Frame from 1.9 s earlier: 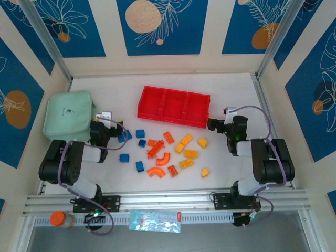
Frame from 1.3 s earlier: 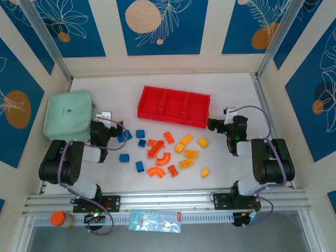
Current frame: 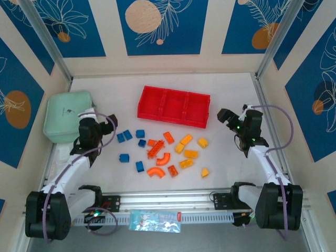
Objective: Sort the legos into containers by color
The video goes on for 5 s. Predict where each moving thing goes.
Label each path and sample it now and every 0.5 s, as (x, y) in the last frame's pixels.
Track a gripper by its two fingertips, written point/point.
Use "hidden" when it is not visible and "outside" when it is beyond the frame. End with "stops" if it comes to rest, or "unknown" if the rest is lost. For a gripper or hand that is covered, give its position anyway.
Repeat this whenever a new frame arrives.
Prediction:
blue lego brick: (140, 134) hidden hidden hidden (140, 134) (140, 134) hidden hidden hidden (153, 99) (153, 99)
robot's left gripper: (94, 122)/(111, 116) (105, 132)/(121, 126) (128, 132)/(145, 132) (133, 130)/(148, 132) (134, 133)/(147, 134) (138, 134)/(145, 135) (139, 125)/(146, 125) (146, 103)/(152, 103) (148, 93)/(154, 93) (147, 94)/(156, 94) (142, 102)/(153, 101)
robot's right gripper: (222, 112)/(236, 121) (195, 125)/(211, 128) (176, 141)/(191, 139) (170, 138)/(184, 134) (167, 139)/(181, 133) (167, 139)/(181, 133) (172, 132)/(187, 129) (175, 125)/(190, 123) (174, 123)/(190, 122) (173, 122)/(188, 120) (172, 129)/(186, 127)

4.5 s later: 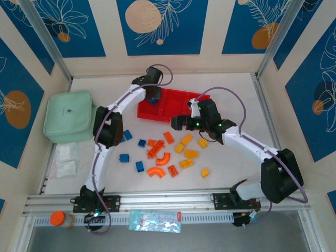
small dark blue lego brick: (142, 143) (142, 143) (142, 143) (142, 143) (142, 143) hidden hidden hidden hidden (145, 106) (145, 106)
robot's left gripper: (147, 94)/(156, 94) (142, 101)/(153, 101) (136, 134)/(149, 135) (136, 142)/(148, 143) (136, 142)/(145, 143) (137, 143)/(143, 143) (137, 133)/(143, 133) (142, 107)/(148, 107) (142, 104)/(149, 104) (143, 105)/(151, 105) (136, 122)/(146, 121)
robot's right gripper: (173, 122)/(188, 120) (172, 129)/(186, 126) (165, 149)/(178, 143) (163, 151)/(176, 143) (163, 150)/(176, 142) (164, 150)/(177, 142) (172, 139)/(186, 134) (167, 127)/(181, 123) (169, 124)/(182, 121) (169, 124)/(182, 122) (169, 132)/(181, 130)

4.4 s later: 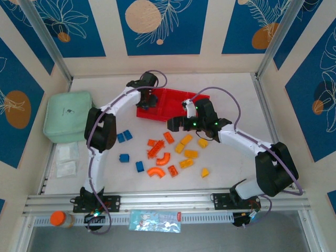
blue lego brick: (140, 166) (140, 166) (140, 166) (139, 167) (139, 167) hidden hidden hidden (153, 108) stops
robot's left gripper: (143, 105)/(151, 104) (137, 114)/(147, 114) (130, 149)/(141, 148) (133, 165)/(146, 164) (133, 167)/(141, 166) (133, 164)/(139, 163) (137, 133)/(143, 132) (144, 109)/(150, 109) (150, 105)/(155, 105) (149, 106)/(156, 106) (134, 125)/(142, 124)
robot's right gripper: (168, 124)/(181, 121) (169, 127)/(182, 125) (165, 157)/(177, 151) (161, 164)/(172, 155) (161, 164)/(172, 154) (162, 161)/(173, 152) (166, 141)/(178, 135) (168, 133)/(180, 129) (168, 129)/(180, 125) (169, 129)/(181, 125) (171, 138)/(183, 136)

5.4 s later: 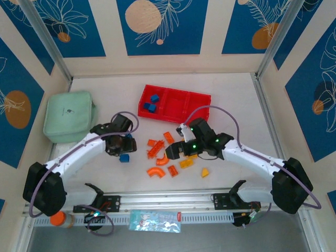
blue lego brick: (124, 158) (124, 158) (128, 162) (127, 163) (124, 165) (125, 158) (138, 127) (144, 111) (146, 106) (148, 101) (148, 102)
robot's left gripper: (120, 151)/(133, 148) (119, 156)/(133, 155) (121, 157)/(131, 156) (118, 163)/(130, 161) (120, 166)/(127, 164) (121, 163)/(126, 161) (133, 127)/(139, 127) (146, 101)/(151, 101) (145, 97)/(152, 97) (146, 97)/(154, 97) (134, 111)/(143, 110)
robot's right gripper: (167, 154)/(180, 150) (162, 156)/(177, 153) (161, 154)/(176, 151) (162, 151)/(177, 149) (162, 147)/(176, 146) (162, 142)/(175, 142) (171, 125)/(184, 127) (176, 117)/(190, 120) (175, 114)/(189, 117) (175, 112)/(188, 115) (170, 126)/(184, 127)

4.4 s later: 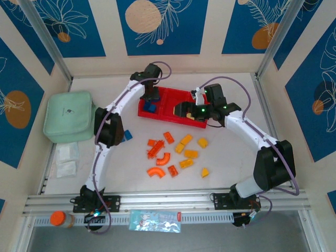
blue lego brick: (121, 138) (121, 138) (121, 138) (121, 138) (121, 138) (120, 138) (119, 133) hidden hidden (156, 102) (158, 103)
robot's left gripper: (146, 97)/(153, 97) (137, 106)/(146, 105) (119, 131)/(129, 129) (111, 135)/(122, 131) (115, 139)/(124, 137) (117, 140)/(122, 138) (117, 130)/(122, 128) (136, 105)/(141, 104) (150, 97)/(155, 97) (151, 100)/(158, 99) (144, 103)/(152, 102)
robot's right gripper: (175, 112)/(188, 115) (172, 121)/(185, 123) (161, 142)/(175, 140) (154, 149)/(168, 145) (153, 147)/(167, 144) (154, 147)/(168, 144) (161, 135)/(175, 134) (175, 122)/(189, 124) (179, 120)/(193, 123) (178, 121)/(192, 124) (174, 124)/(188, 125)

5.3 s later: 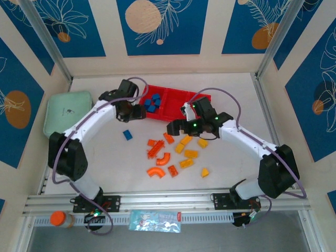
blue lego brick: (128, 135) (128, 135) (128, 135) (128, 135) (128, 133) (135, 118) (149, 98) (152, 99) stops
robot's left gripper: (133, 117)/(143, 116) (123, 135)/(135, 132) (121, 136)/(132, 132) (124, 136)/(132, 134) (125, 133)/(131, 131) (134, 112)/(140, 111) (146, 99)/(151, 98) (148, 96)/(155, 96) (146, 96)/(155, 96) (137, 117)/(147, 116) (131, 139)/(146, 137)
robot's right gripper: (168, 132)/(182, 132) (160, 142)/(174, 141) (158, 141)/(172, 140) (157, 140)/(172, 140) (158, 138)/(172, 137) (169, 125)/(183, 127) (175, 121)/(190, 123) (176, 120)/(191, 123) (177, 123)/(191, 125) (173, 133)/(189, 130) (169, 140)/(183, 135)

